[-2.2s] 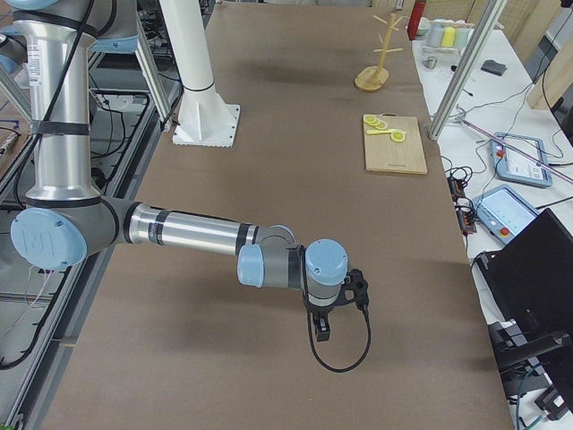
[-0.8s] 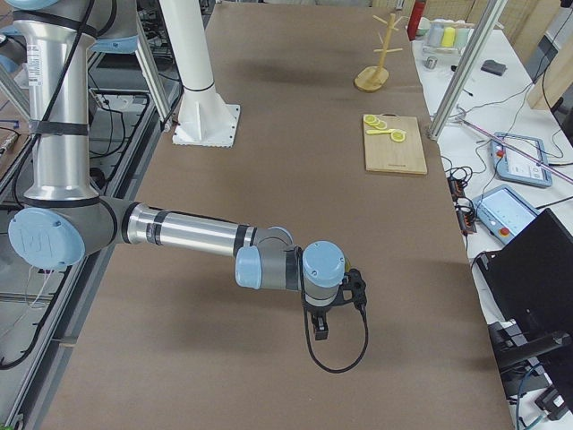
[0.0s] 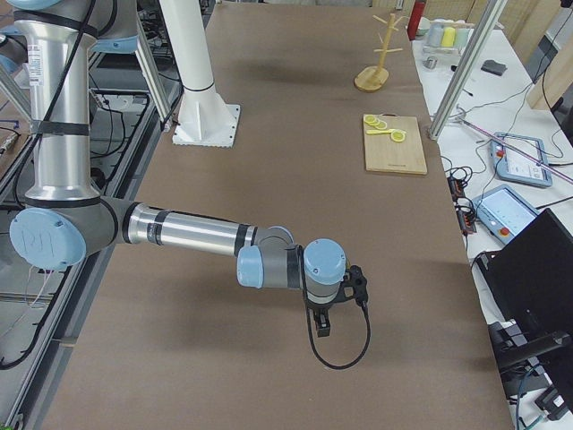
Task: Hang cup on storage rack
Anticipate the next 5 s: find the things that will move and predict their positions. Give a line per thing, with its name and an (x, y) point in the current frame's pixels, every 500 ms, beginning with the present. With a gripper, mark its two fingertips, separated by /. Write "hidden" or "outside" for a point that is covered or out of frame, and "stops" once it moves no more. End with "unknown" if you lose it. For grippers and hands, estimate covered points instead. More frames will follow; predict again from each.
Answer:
dark teal cup with yellow interior: (335, 272) (335, 272) (335, 272) (335, 272) (335, 272) (336, 248) (339, 205) (335, 170) (320, 150) (306, 130) (295, 117)
robot's right gripper: (315, 294)/(320, 327) (323, 278)/(328, 308) (339, 264)/(343, 290) (341, 264)/(345, 290) (338, 271)/(341, 294) (339, 280)/(340, 282) (345, 230)/(345, 231) (335, 161)/(335, 162) (314, 122)/(314, 123) (299, 117)/(298, 118) (294, 118)/(294, 120)

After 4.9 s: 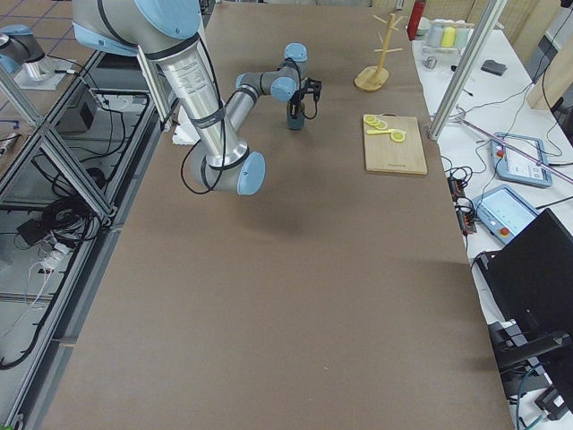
robot's left gripper: outside outside/(322, 1) (333, 8)/(322, 11) (332, 31)/(317, 32) (314, 70)/(298, 73) (302, 94)/(286, 98) (302, 101)/(288, 105) (301, 103)/(287, 106) stops
robot's right gripper: (295, 118)/(295, 119) (295, 108)/(293, 119) (306, 113)/(304, 130) (317, 145)/(319, 164) (322, 180)/(328, 200) (323, 197)/(330, 218) (322, 202)/(328, 224) stops

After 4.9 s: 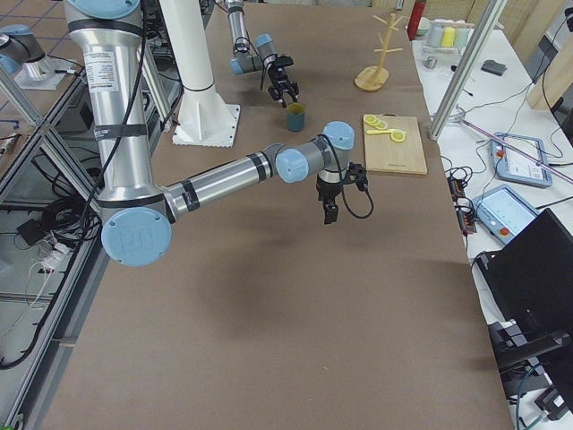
dark teal cup with yellow interior: (295, 117) (296, 116) (298, 114) (317, 97) (336, 80) (357, 66) (379, 55) (395, 45) (400, 38) stops
robot's left gripper: (297, 104)/(286, 107) (295, 105)/(290, 107) (295, 104)/(291, 105) (301, 94)/(298, 94) (328, 75)/(326, 74) (352, 59)/(352, 57) (376, 46)/(377, 43) (386, 41)/(388, 37) (391, 32)/(394, 28) stops
robot's right gripper: (321, 202)/(327, 223) (321, 201)/(327, 223) (321, 200)/(327, 222) (321, 201)/(327, 222) (321, 204)/(327, 226) (322, 214)/(325, 238) (320, 219)/(321, 245) (321, 219)/(321, 245) (321, 217)/(322, 243) stops

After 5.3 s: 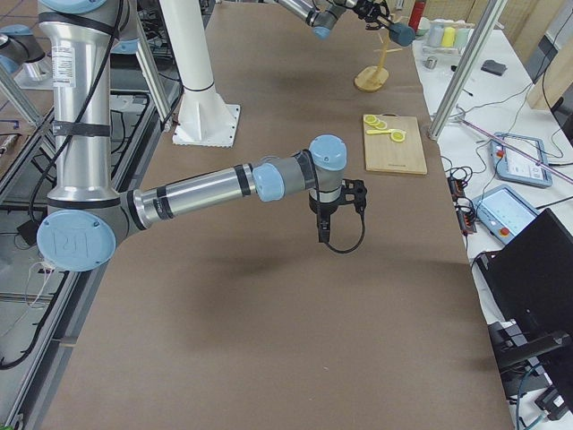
robot's left gripper: (392, 30)/(395, 26) (392, 29)/(395, 25) (390, 28)/(393, 24) (387, 28)/(389, 24) (387, 28)/(390, 24) (380, 32)/(392, 14) (370, 22)/(382, 3) (360, 17)/(367, 1) (354, 8)/(354, 8) outside/(350, 3) outside
robot's right gripper: (321, 214)/(323, 240) (321, 214)/(323, 240) (322, 213)/(323, 240) (322, 213)/(323, 239) (322, 213)/(323, 239) (322, 213)/(323, 240) (323, 214)/(324, 240) (325, 217)/(327, 244) (327, 228)/(331, 254) (329, 237)/(332, 264) (327, 263)/(329, 292)

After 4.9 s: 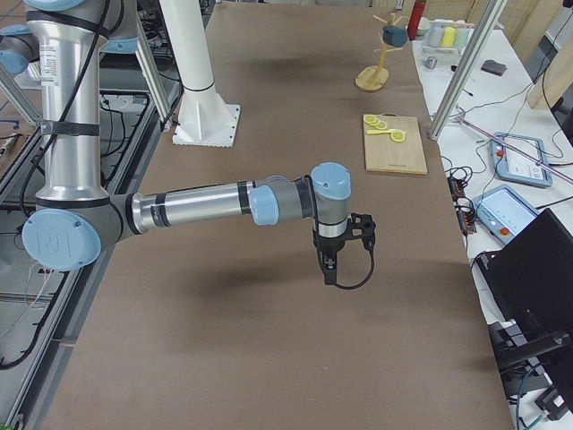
robot's left gripper: outside outside outside outside/(314, 3) stops
robot's right gripper: (328, 254)/(330, 282) (322, 273)/(326, 303) (319, 278)/(324, 308) (317, 276)/(322, 306) (317, 276)/(321, 307) (313, 279)/(316, 310) stops

